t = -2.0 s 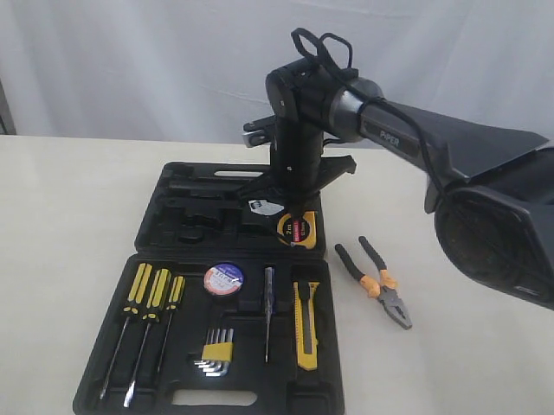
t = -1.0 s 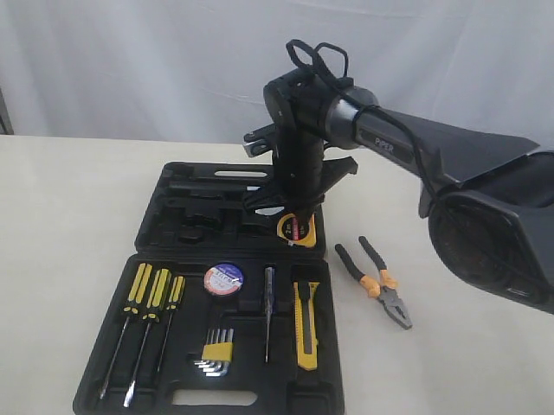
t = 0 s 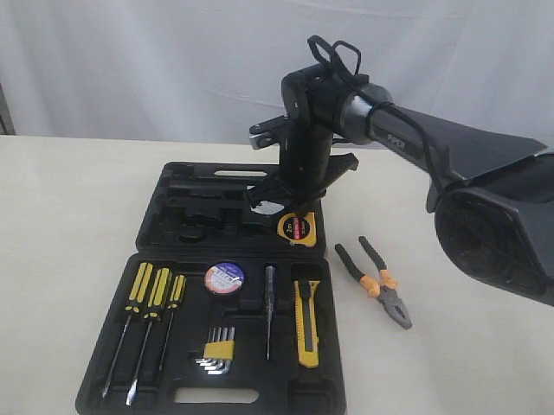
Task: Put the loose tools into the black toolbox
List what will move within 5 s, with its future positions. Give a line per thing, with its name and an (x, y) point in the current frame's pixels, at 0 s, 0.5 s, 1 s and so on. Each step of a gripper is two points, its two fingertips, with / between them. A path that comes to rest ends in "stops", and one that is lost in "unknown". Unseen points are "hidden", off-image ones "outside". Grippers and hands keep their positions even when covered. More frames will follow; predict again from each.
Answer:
robot's right gripper: (302, 224)/(302, 224) (300, 228)/(300, 228) (299, 219)/(299, 219) (291, 202)/(291, 202) (297, 220)/(297, 220) (299, 198)/(299, 198) (321, 130)/(321, 130) (389, 170)/(389, 170) (413, 280)/(413, 280) (375, 286)/(416, 265) (366, 258)/(410, 233)

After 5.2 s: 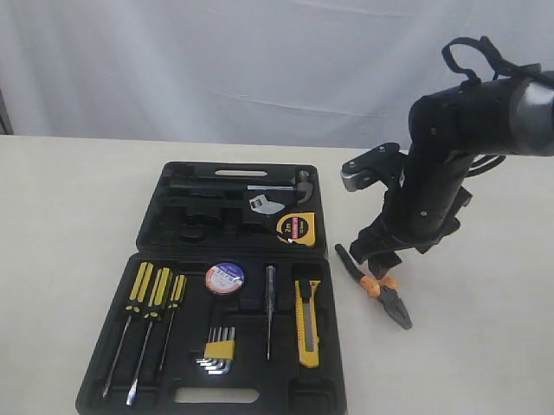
orange and black pliers: (376, 282) (376, 282) (376, 282) (379, 277) (384, 269) (384, 263) (379, 272) (375, 285) (372, 284) (370, 289) (369, 292)
robot's right gripper: (375, 272)/(416, 248) (361, 280)/(398, 256) (358, 290)/(395, 266) (360, 287)/(390, 267) (364, 286)/(391, 264) (374, 263)/(399, 239) (367, 278)/(392, 257) (360, 287)/(385, 269) (354, 298)/(380, 277) (363, 246)/(364, 246) (359, 248)/(384, 234)

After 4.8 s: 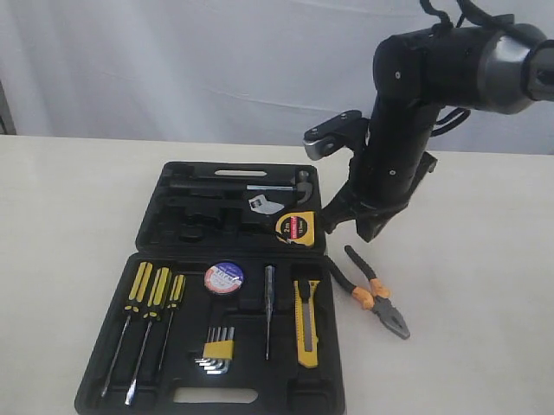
yellow tape measure: (295, 228) (295, 228) (295, 228) (295, 228) (295, 228) (295, 228) (295, 228) (295, 228) (295, 228) (306, 231) (312, 233)
orange and black pliers: (369, 292) (369, 292) (368, 292) (340, 270) (293, 233) (247, 197) (226, 213) (216, 223) (213, 228) (220, 233) (223, 235)
black toolbox: (217, 291) (217, 291) (217, 291) (216, 291) (216, 291) (216, 291) (216, 291) (217, 291) (217, 291) (231, 294) (239, 295)
robot's right gripper: (366, 232)/(367, 232) (348, 265)/(384, 245) (341, 299)/(382, 275) (344, 296)/(377, 277) (316, 202)/(351, 178) (220, 178)/(248, 146) (212, 208)/(236, 176) (199, 219)/(222, 185) (199, 228)/(217, 192) (204, 241)/(218, 203) (207, 243)/(220, 205)

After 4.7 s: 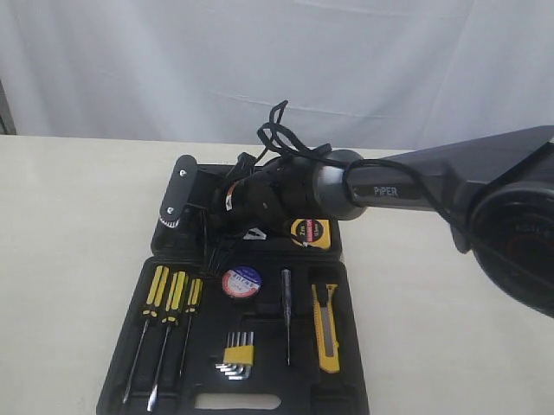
robot's right gripper: (205, 241)/(218, 203) (206, 248)/(223, 204) (205, 243)/(229, 202) (192, 209)/(192, 208) (189, 218)/(189, 218) (193, 233)/(193, 233) (184, 227)/(184, 227) (198, 238)/(198, 238) (198, 229)/(198, 229) (213, 218)/(214, 218) (248, 323)/(248, 323)

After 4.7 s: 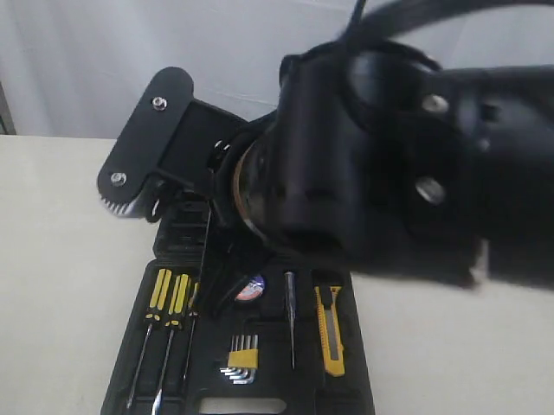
black toolbox: (241, 297) (241, 297) (241, 297) (241, 297) (241, 297) (241, 297) (241, 297) (240, 297) (238, 298) (238, 295) (241, 274)
robot's right gripper: (235, 201)/(235, 201) (256, 384)/(256, 384) (265, 385)/(265, 385) outside outside outside outside/(242, 410) outside/(250, 387) outside/(245, 395) (225, 405)/(230, 381) (191, 262)/(198, 239)

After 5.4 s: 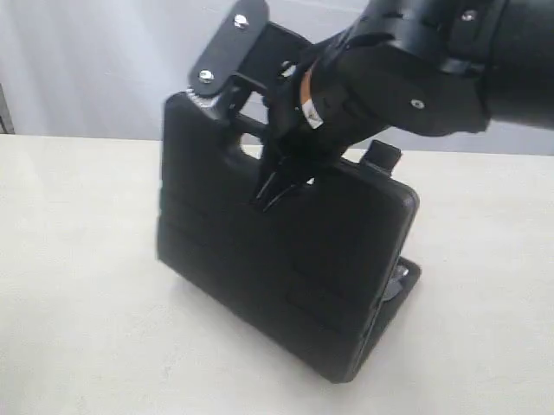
black toolbox: (283, 239) (277, 287) (268, 291) stops
robot's right gripper: (285, 149)/(294, 136) (323, 227)/(330, 218) (313, 244)/(337, 217) (317, 238)/(346, 214) (317, 235)/(344, 209) (308, 214)/(339, 192) (317, 213)/(348, 192) (354, 185)/(354, 184) (392, 256)/(392, 256) (393, 294)/(394, 294) outside

